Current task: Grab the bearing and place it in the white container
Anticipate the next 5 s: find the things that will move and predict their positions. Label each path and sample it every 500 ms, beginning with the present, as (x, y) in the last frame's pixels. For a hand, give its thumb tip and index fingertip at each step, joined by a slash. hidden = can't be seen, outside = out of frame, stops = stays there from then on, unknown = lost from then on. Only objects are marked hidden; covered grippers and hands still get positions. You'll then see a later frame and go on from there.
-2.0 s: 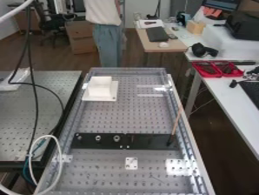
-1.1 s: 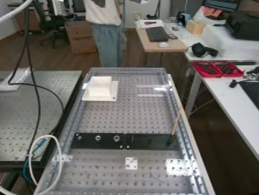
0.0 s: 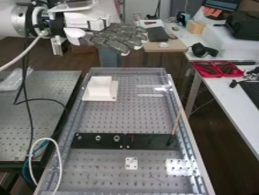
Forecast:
five-fingered robot hand: (118, 33)/(146, 32) (115, 53)/(144, 55) (111, 73)/(140, 76) (109, 96)/(127, 98) (110, 114)/(123, 115) (112, 124)/(124, 124) (113, 127)/(124, 128) (113, 129)/(124, 129) (113, 129)/(123, 129) (113, 131)/(125, 131) (114, 133)/(124, 133)
human hand in black glove on the left: outside outside (111, 3)/(117, 3) (113, 12)/(119, 12) (114, 18)/(120, 19) (115, 21)/(120, 22) (115, 23)/(120, 24) (115, 24)/(120, 25) (115, 24)/(120, 25) (116, 25)/(120, 27) (116, 27)/(120, 28)

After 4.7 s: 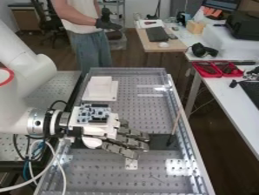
five-fingered robot hand: (114, 132)/(125, 131) (114, 134)/(124, 133) (113, 136)/(123, 135) (113, 137)/(121, 137) (113, 138)/(121, 137) (114, 138)/(121, 138) (114, 138)/(121, 138) (115, 133)/(122, 133) (116, 119)/(123, 118) (112, 99)/(119, 98) (104, 83)/(111, 82)
human hand in black glove on the left: (116, 26)/(121, 28) (116, 27)/(120, 28) (115, 28)/(120, 29) (115, 28)/(120, 30) (115, 28)/(120, 30) (116, 28)/(120, 30) (116, 28)/(121, 30) (116, 25)/(121, 26) (114, 16)/(119, 17) (111, 8)/(116, 9) (106, 5)/(111, 6)

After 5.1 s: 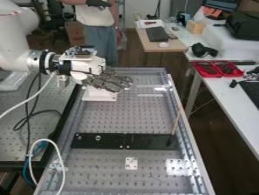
five-fingered robot hand: (103, 79)/(110, 79) (98, 74)/(105, 74) (94, 70)/(101, 70) (97, 79)/(103, 78) (96, 80)/(108, 77) (102, 59)/(120, 57) (109, 34)/(134, 32) (123, 28)/(151, 26) (132, 26)/(163, 24) (130, 25)/(161, 23) (127, 21)/(156, 19)
human hand in black glove on the left: (106, 4)/(110, 5) (103, 5)/(108, 6) (101, 7)/(106, 8) (103, 12)/(108, 13) (103, 9)/(109, 10) outside outside outside outside outside outside

